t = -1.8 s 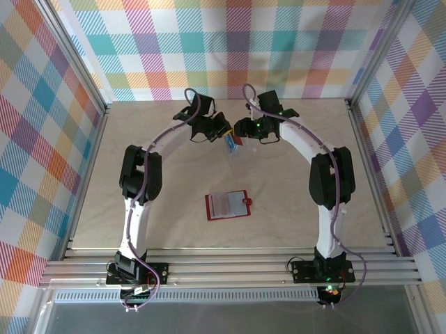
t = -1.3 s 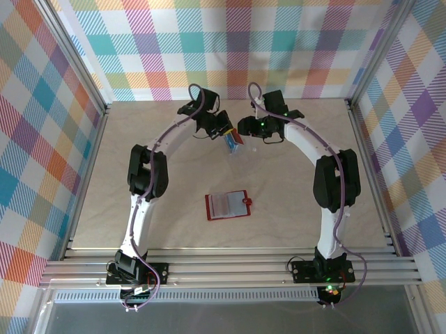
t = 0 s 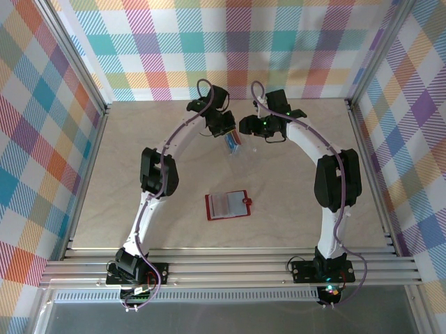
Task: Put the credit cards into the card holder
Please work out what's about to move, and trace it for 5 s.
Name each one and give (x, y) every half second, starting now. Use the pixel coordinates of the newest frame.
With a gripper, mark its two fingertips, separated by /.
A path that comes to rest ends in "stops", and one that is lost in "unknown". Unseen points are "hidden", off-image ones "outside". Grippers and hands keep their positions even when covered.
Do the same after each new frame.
robot's left gripper: (231, 130)/(232, 130) (230, 134)/(236, 131) (215, 144)/(223, 138) (216, 154)/(223, 149) (220, 157)/(225, 153) (221, 156)/(226, 151) (223, 147)/(228, 144) (233, 137)/(233, 137) (237, 134)/(237, 134) stops
robot's right gripper: (241, 129)/(251, 131) (241, 129)/(251, 131) (237, 131)/(245, 131) (229, 133)/(237, 132) (228, 140)/(234, 139) (230, 140)/(232, 140) (233, 139)/(233, 139) (238, 137)/(238, 137) (240, 136)/(241, 136) stops

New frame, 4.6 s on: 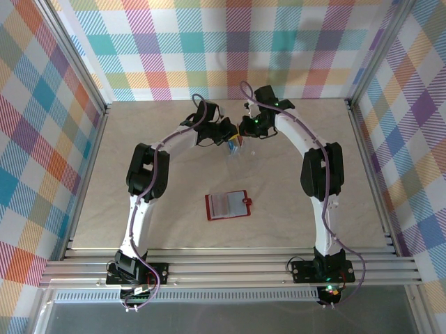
red credit card: (239, 136) (240, 135) (240, 132) (241, 133) (241, 132) (240, 146) (236, 173) (232, 199) stops
robot's left gripper: (238, 135)/(238, 134) (238, 135)/(238, 134) (238, 135)/(239, 134) (238, 136)/(239, 135) (232, 139)/(235, 136) (215, 157)/(221, 153) (206, 189)/(213, 186) (209, 195)/(215, 192) stops
robot's right gripper: (240, 134)/(242, 135) (241, 134)/(241, 134) (244, 129)/(244, 130) (245, 131)/(245, 132) (248, 129)/(248, 129) (246, 155)/(246, 155) (239, 195)/(239, 195) (236, 199)/(236, 199) (234, 201)/(234, 201) stops

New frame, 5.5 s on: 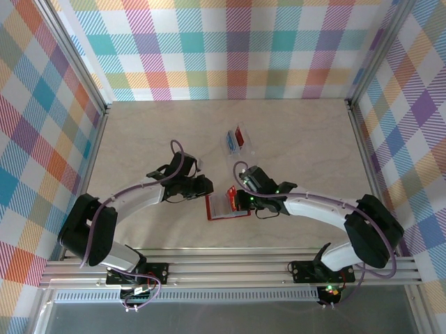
red credit card: (233, 199) (234, 201) (234, 202) (233, 202) (231, 202) (230, 201) (229, 200) (228, 202) (226, 205) stops
robot's left gripper: (209, 191)/(213, 190) (208, 202)/(208, 202) stops
robot's right gripper: (237, 201)/(237, 201) (238, 204)/(238, 204) (238, 205)/(239, 205) (237, 206)/(237, 206) (235, 208)/(236, 208) (233, 203)/(233, 203) (231, 204)/(231, 204) (232, 207)/(232, 207) (231, 207)/(231, 208) (228, 208)/(229, 208) (227, 207)/(228, 207)

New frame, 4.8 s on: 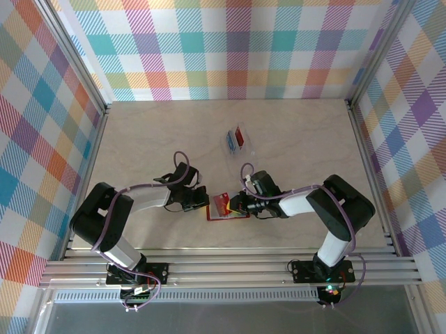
red card holder wallet: (227, 207) (227, 206) (227, 206) (227, 206) (228, 205) (228, 205) (228, 205) (231, 204) (235, 203) stops
robot's left gripper: (208, 205)/(208, 205) (208, 204)/(208, 204) (208, 205)/(208, 205) (208, 205)/(208, 205) (208, 205)/(208, 205) (208, 205)/(208, 205) (208, 205)/(209, 205) (208, 205)/(209, 205) (214, 204)/(214, 204) (229, 201)/(229, 201) (229, 202)/(229, 201)
robot's right gripper: (227, 207)/(228, 208) (228, 206)/(228, 206) (228, 207)/(228, 207) (225, 208)/(225, 208) (220, 208)/(222, 208) (223, 210)/(234, 211) (241, 202)/(255, 203) (243, 204)/(256, 203) (254, 199)/(254, 199) (232, 197)/(232, 197) (227, 198)/(227, 198)

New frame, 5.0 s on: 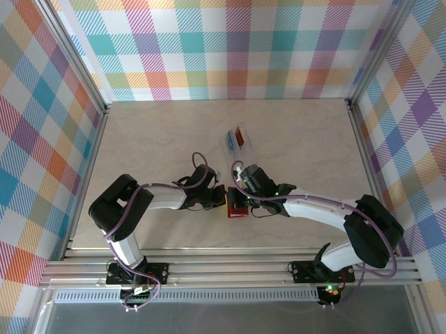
red card holder wallet: (238, 202) (236, 205) (236, 207) (235, 206) (235, 206) hidden hidden (241, 211) stops
robot's left gripper: (229, 202)/(229, 201) (215, 208)/(220, 206) (200, 205)/(207, 203) (225, 199)/(229, 199) (221, 207)/(225, 207) (222, 206)/(225, 206) (193, 208)/(205, 205) (185, 209)/(199, 205) (205, 205)/(220, 202) (216, 204)/(231, 204) (216, 204)/(230, 204)
robot's right gripper: (227, 198)/(227, 198) (225, 202)/(225, 202) (213, 200)/(226, 198) (239, 195)/(252, 196) (239, 205)/(253, 207) (232, 209)/(235, 209) (255, 194)/(258, 194) (230, 214)/(244, 208) (242, 201)/(256, 197) (252, 204)/(257, 202) (256, 200)/(256, 200)

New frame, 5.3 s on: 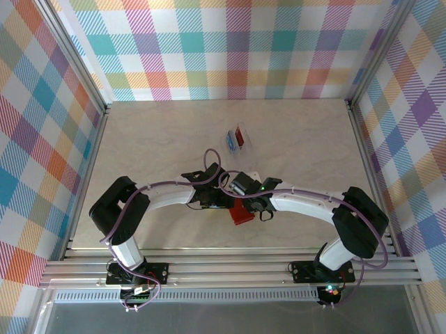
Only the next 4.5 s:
robot's right gripper: (253, 201)/(259, 199) (252, 199)/(255, 198) (254, 198)/(256, 197) (250, 198)/(250, 198) (242, 203)/(242, 203) stops

